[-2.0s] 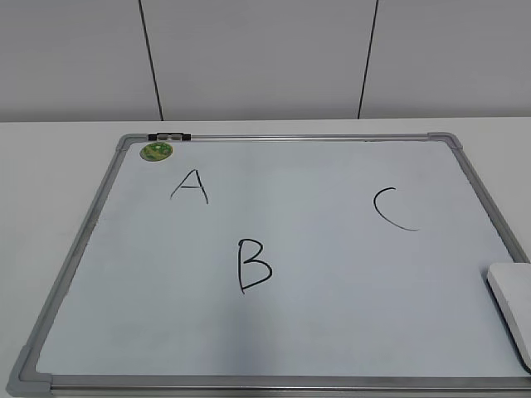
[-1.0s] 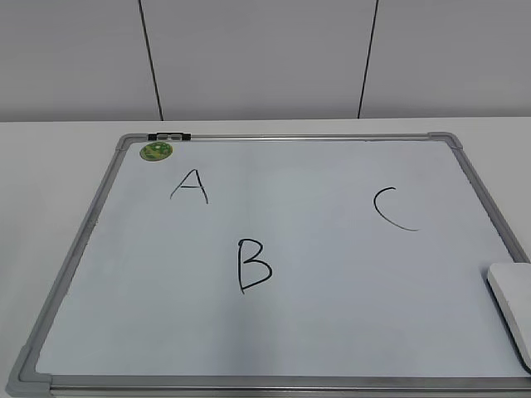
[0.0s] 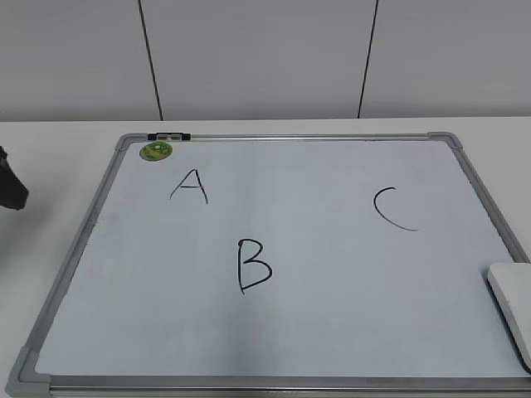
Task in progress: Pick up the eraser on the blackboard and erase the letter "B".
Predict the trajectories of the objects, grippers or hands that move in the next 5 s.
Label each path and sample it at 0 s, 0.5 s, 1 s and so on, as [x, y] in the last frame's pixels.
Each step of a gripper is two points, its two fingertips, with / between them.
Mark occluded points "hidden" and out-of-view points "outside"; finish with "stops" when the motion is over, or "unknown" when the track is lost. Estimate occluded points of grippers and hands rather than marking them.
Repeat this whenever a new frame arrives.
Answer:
robot's left gripper: [3, 172]/[50, 169] [50, 194]/[90, 191] [84, 192]/[111, 189] [100, 197]/[121, 195] [110, 211]/[126, 208] [113, 210]/[126, 207] [106, 213]/[120, 210] [107, 213]/[118, 211] [108, 216]/[118, 214] [112, 216]/[114, 216] [112, 216]/[114, 216]

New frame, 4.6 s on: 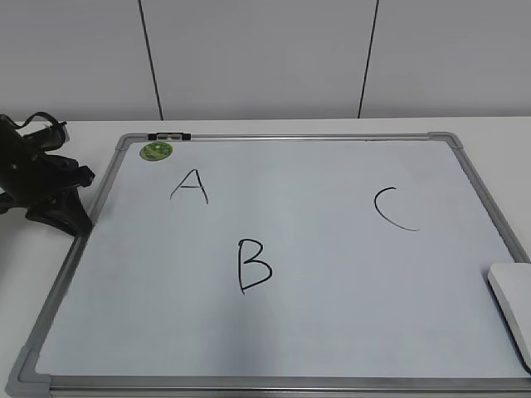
white board eraser: [529, 314] [529, 314] [529, 314] [529, 314] [529, 314] [529, 314] [529, 314] [529, 295] [471, 250] [374, 233] [319, 245]
robot's right gripper: outside outside outside outside outside [507, 314]/outside [509, 321]/outside [515, 306]/outside [438, 238]/[481, 229] [339, 222]/[375, 207] [289, 248]/[321, 230]

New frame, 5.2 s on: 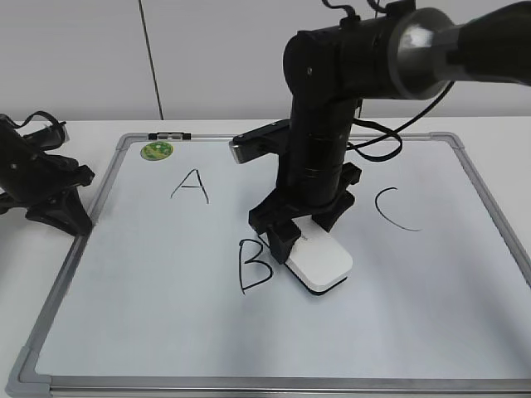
white board eraser: [307, 252] [290, 249] [281, 250] [236, 293] [245, 284] [284, 249] [305, 237] [277, 255] [248, 273] [277, 242] [293, 235]
robot's right gripper: [279, 253]/[311, 234] [262, 251]/[293, 232] [253, 256]/[282, 234] [202, 303]/[230, 269] [209, 298]/[236, 265] [254, 254]/[280, 228] [283, 236]/[309, 213] [235, 267]/[262, 240] [211, 282]/[237, 250] [251, 244]/[276, 217] [264, 236]/[289, 212]

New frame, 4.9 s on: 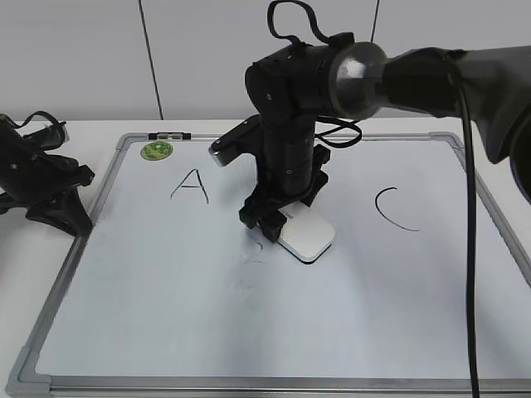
white board eraser: [300, 230] [260, 262] [240, 277] [271, 252] [338, 201] [414, 140] [474, 168] [502, 204] [488, 220] stops
robot's right gripper: [270, 233]/[294, 209] [231, 267]/[256, 237] [199, 292]/[223, 257] [237, 257]/[261, 228] [297, 208]/[322, 183] [378, 134]/[413, 115] [464, 186]/[507, 177] [476, 200]/[517, 200] [463, 218]/[501, 218] [461, 207]/[508, 206] [463, 181]/[507, 182]

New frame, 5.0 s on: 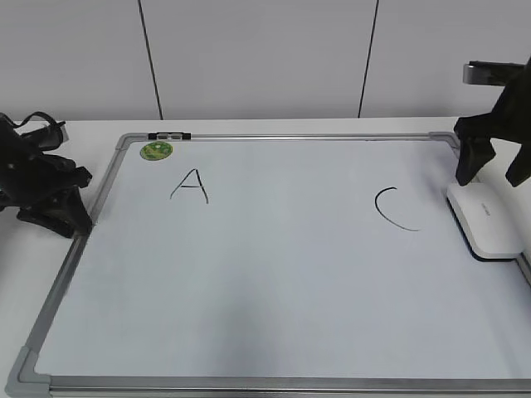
robot's left gripper: [106, 216]/[116, 214] [78, 151]/[106, 145] [16, 56]/[50, 52] outside outside outside outside outside outside outside outside
robot's right gripper: [463, 181]/[508, 182] [477, 131]/[525, 133] [529, 61]/outside outside outside outside stops

